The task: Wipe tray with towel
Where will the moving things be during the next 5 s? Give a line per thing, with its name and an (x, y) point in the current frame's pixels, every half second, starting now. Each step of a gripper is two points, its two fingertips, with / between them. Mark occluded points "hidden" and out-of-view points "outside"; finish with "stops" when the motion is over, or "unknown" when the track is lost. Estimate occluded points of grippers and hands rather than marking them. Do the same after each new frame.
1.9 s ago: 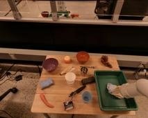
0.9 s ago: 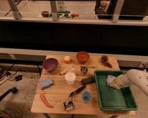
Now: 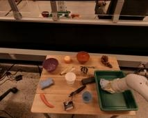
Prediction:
light blue-grey towel: (106, 85) (110, 93) (113, 96) (113, 90) (112, 85) (111, 81) (108, 82) (105, 88) (111, 97) (115, 95) (116, 90)
robot's right gripper: (105, 87)/(105, 86) (110, 97)/(110, 96) (116, 103)/(116, 102) (120, 96)/(120, 96) (114, 87)/(114, 86) (111, 81)/(111, 80) (107, 83)/(107, 82) (106, 91)/(106, 90) (113, 101)/(113, 100) (120, 102)/(120, 101) (117, 92)/(117, 92)

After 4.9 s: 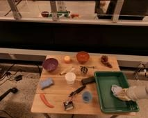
light blue-grey towel: (117, 91) (112, 85) (107, 83) (109, 87) (112, 93) (112, 92) (111, 90) (112, 87) (113, 86) (113, 85) (111, 91)
robot's right gripper: (118, 94)/(118, 93) (112, 88)/(112, 88) (105, 85)/(105, 84) (110, 90)/(110, 89) (118, 101)/(118, 99) (117, 99)/(117, 98) (113, 92)/(113, 91) (117, 88)/(117, 87) (117, 88)/(117, 85) (116, 93)/(118, 81) (116, 96)/(119, 79)

